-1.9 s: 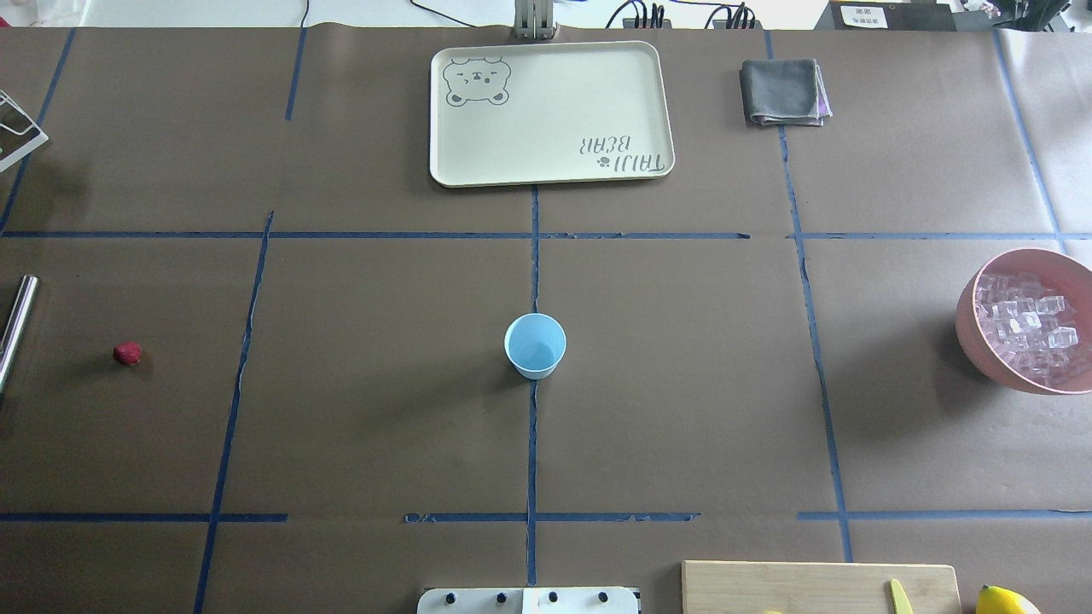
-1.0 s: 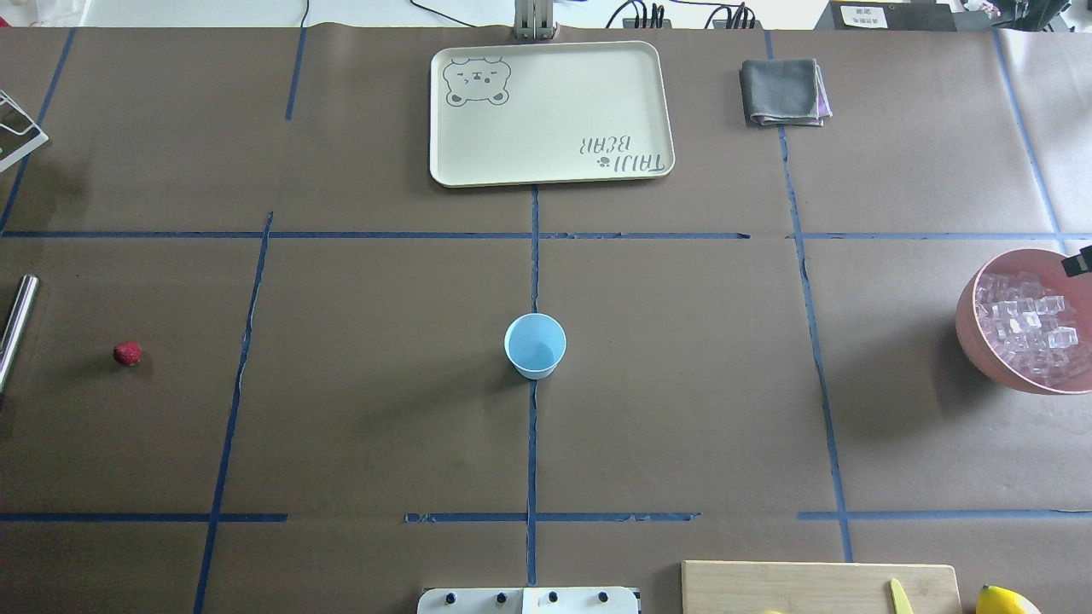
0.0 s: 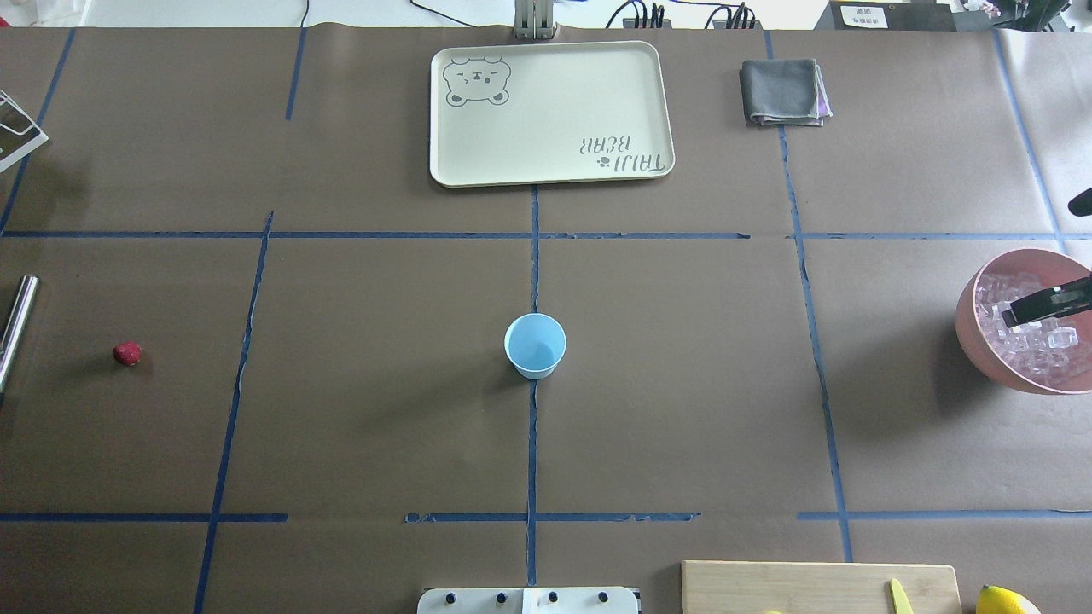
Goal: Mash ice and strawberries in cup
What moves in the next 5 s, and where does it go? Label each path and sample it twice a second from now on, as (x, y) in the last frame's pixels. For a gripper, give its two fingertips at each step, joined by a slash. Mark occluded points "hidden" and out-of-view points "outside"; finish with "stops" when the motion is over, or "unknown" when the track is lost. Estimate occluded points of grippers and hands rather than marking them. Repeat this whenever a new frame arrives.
clear ice cube: (1013, 327) (1013, 327) (1013, 327) (1013, 327) (1013, 327) (1002, 305) (947, 257) (824, 232) hidden hidden hidden
robot's right gripper: (1007, 319)/(1055, 309) (1005, 330)/(1049, 320) (1008, 331)/(1045, 323) (1009, 332)/(1040, 325) (1012, 331)/(1032, 327) (1011, 316)/(1026, 313) (951, 253)/(967, 249) (786, 237)/(802, 234) (620, 283)/(636, 281) (519, 320)/(536, 319) (521, 330)/(538, 329)

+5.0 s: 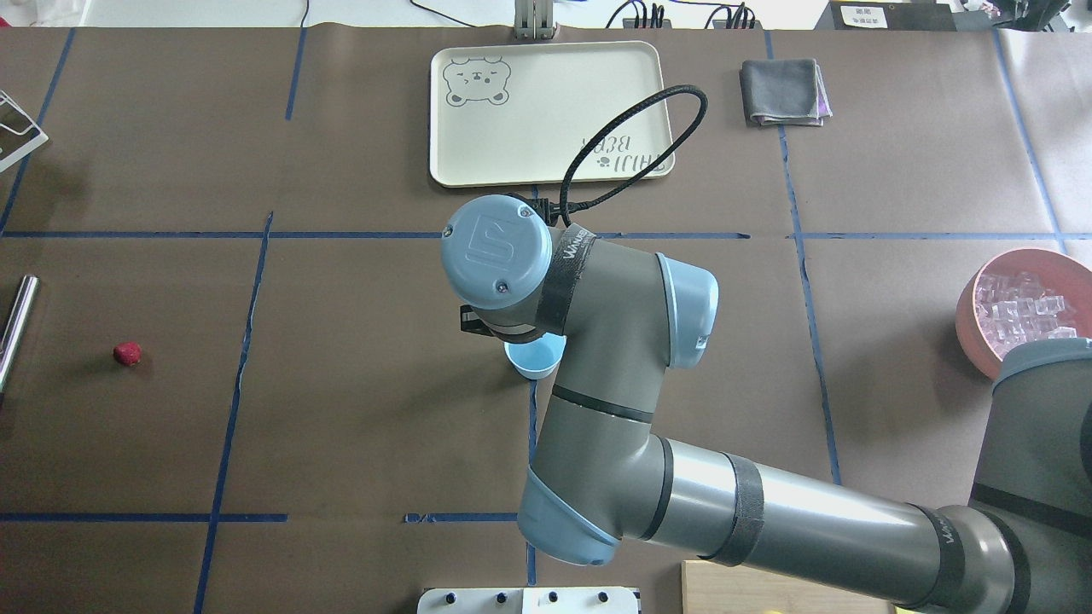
robot's right gripper: (520, 330)/(537, 329) (521, 334)/(544, 332) (496, 334)/(562, 330) (520, 319)/(593, 315) (694, 277)/(764, 263) (878, 275)/(943, 255) (991, 328)/(1056, 306) (1031, 353)/outside (1040, 355)/outside (1044, 355)/(1087, 343) (1044, 352)/(1081, 342)

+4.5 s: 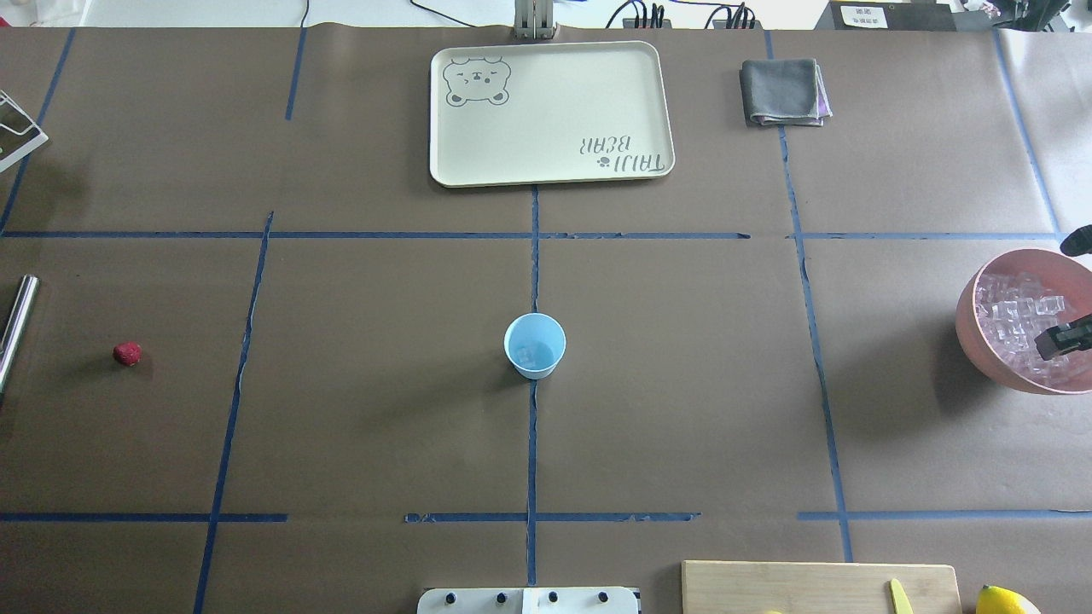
clear ice cube: (1044, 346) (1044, 346) (1058, 333) (1001, 309) (880, 276) (757, 246) (620, 297) (533, 332) (534, 339) (536, 346) (539, 351)
robot's right gripper: (1043, 354)/(1086, 342) (1045, 352)/(1081, 342) (1057, 346)/(1078, 341) (1058, 316)/(1074, 312) (956, 252)/(972, 248) (753, 251)/(770, 250) (602, 299)/(620, 299) (520, 329)/(537, 330) (515, 339)/(533, 340) (508, 336)/(554, 339) (510, 317)/(582, 321)

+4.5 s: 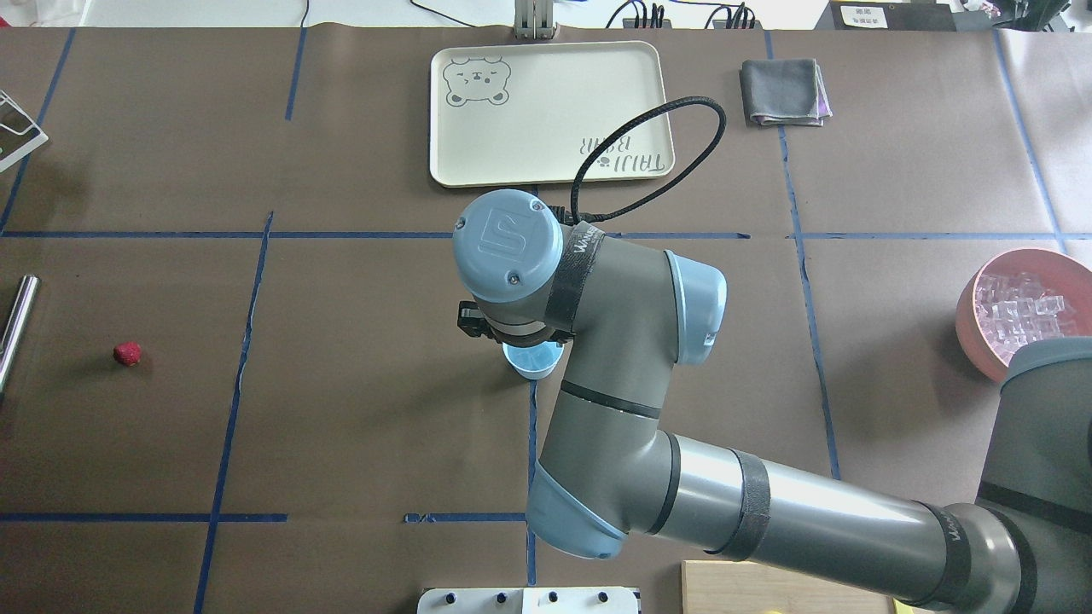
clear ice cube: (1034, 307) (1034, 307) (1034, 307) hidden (1034, 307) (1034, 307) (1034, 307) (1034, 307) (1034, 306) (1031, 301) (993, 280)
robot's right gripper: (506, 336)/(555, 338) (516, 313)/(587, 317) (679, 273)/(749, 262) (901, 262)/(969, 237) (1033, 301)/outside (1045, 309)/outside (1041, 314)/(1090, 298) (1034, 314)/(1076, 299) (1034, 313)/(1068, 301) (1034, 305)/(1051, 299) (995, 284)/(1010, 277)

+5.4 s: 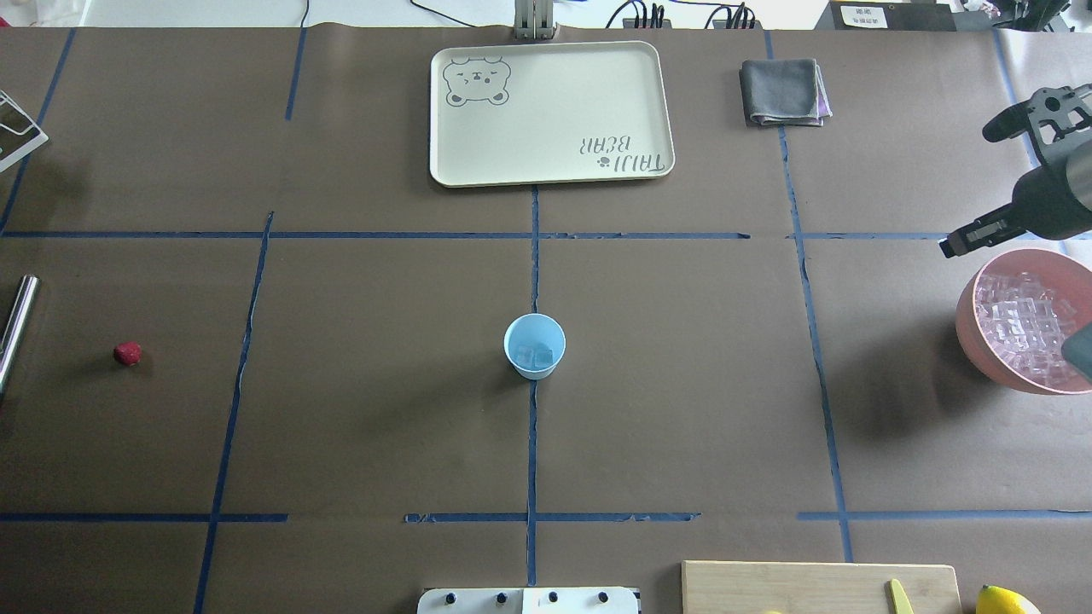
clear ice cube: (947, 251) (798, 250) (652, 252) (531, 290) (530, 317) (536, 328) (536, 345) stops
robot's right gripper: (946, 251)/(962, 245) (805, 223)/(822, 217) (645, 253)/(663, 249) (525, 290)/(543, 288) (525, 316)/(543, 314) (525, 340)/(543, 338) (511, 350)/(560, 346) (531, 305)/(602, 299) (688, 194)/(758, 182) (918, 155)/(980, 130) outside

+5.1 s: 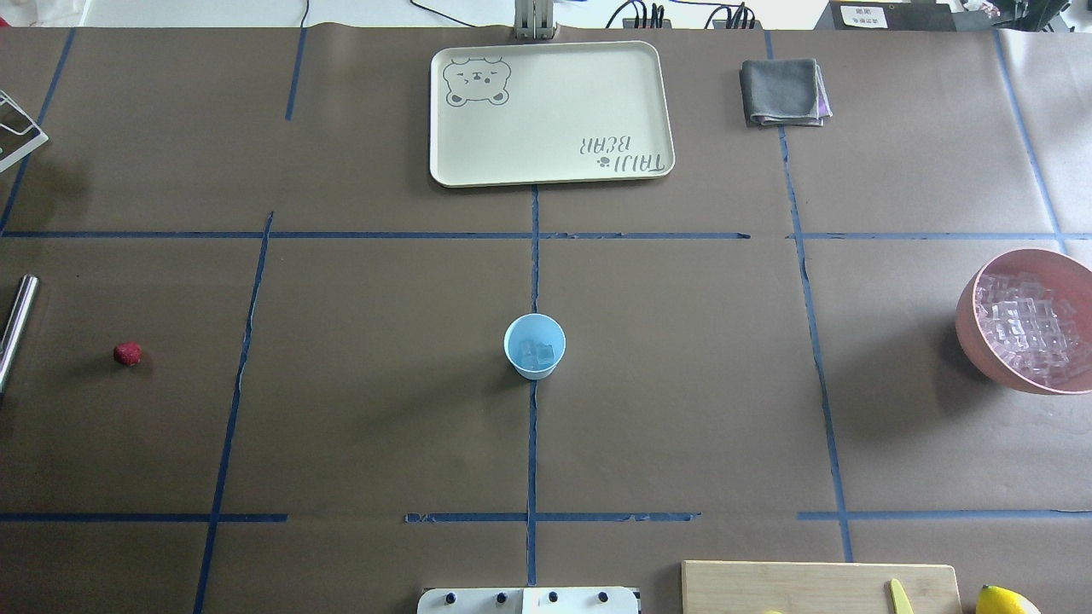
red strawberry: (128, 353) (128, 353) (128, 353) (128, 353) (128, 353) (128, 353) (128, 353) (148, 342) (186, 319) (319, 329) (453, 338)
robot's left gripper: outside outside outside/(26, 273) (57, 312)/(117, 318) (95, 343)/(154, 349) (108, 347)/(153, 351) (119, 351)/(139, 353) (143, 336)/(163, 338) (225, 296)/(246, 297) (380, 311)/(403, 309) (487, 338)/(511, 334)

